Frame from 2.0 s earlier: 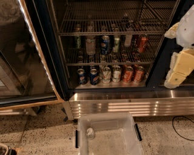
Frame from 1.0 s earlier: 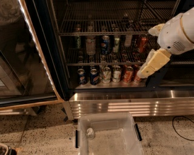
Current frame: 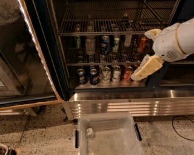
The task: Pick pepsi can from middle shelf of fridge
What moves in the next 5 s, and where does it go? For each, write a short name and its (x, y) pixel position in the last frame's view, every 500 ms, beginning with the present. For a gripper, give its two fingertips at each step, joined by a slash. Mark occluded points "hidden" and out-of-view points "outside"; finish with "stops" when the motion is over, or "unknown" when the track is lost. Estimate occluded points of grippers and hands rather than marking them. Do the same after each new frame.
robot gripper: (133, 78)/(145, 34) (119, 71)/(136, 31) (111, 62)/(131, 25) (105, 69)/(127, 39) (101, 75)/(125, 51) (101, 77)/(124, 54) (100, 76)/(124, 57) (100, 74)/(125, 58) (99, 70)/(125, 55) (99, 67)/(124, 52) (97, 64)/(122, 49)

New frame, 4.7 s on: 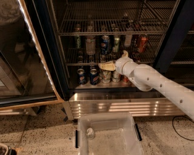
robot gripper: (99, 65)/(124, 51) (95, 63)/(120, 48) (93, 62)/(118, 47) (92, 61)/(116, 46) (91, 60)/(113, 46) (94, 54)/(114, 45) (94, 55)/(121, 43) (93, 54)/(120, 43) (92, 52)/(117, 44) (93, 50)/(114, 45) (94, 48)/(114, 45)

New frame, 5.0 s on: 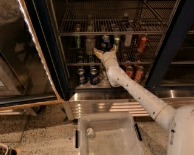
robot gripper: (94, 48)/(114, 45) (95, 46)/(116, 44) (94, 46)/(115, 42) (93, 46)/(113, 42) (94, 46)/(112, 42) (95, 46)/(113, 42) (97, 46)/(115, 43) (97, 43)/(115, 40) (96, 43)/(114, 40) stops

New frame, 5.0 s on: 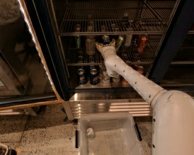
blue pepsi can: (105, 45) (105, 45) (105, 45) (105, 45) (107, 46) (109, 47) (111, 48) (113, 50) (114, 50) (114, 52) (115, 55)
robot gripper: (96, 43)/(113, 39) (99, 41)/(111, 40) (99, 41)/(111, 40) (99, 41)/(111, 40) (101, 42)/(113, 41) (103, 44)/(115, 42) (105, 44)/(118, 43) (106, 46)/(120, 45) (107, 46)/(121, 45) (107, 48)/(121, 47) (108, 51)/(123, 50)

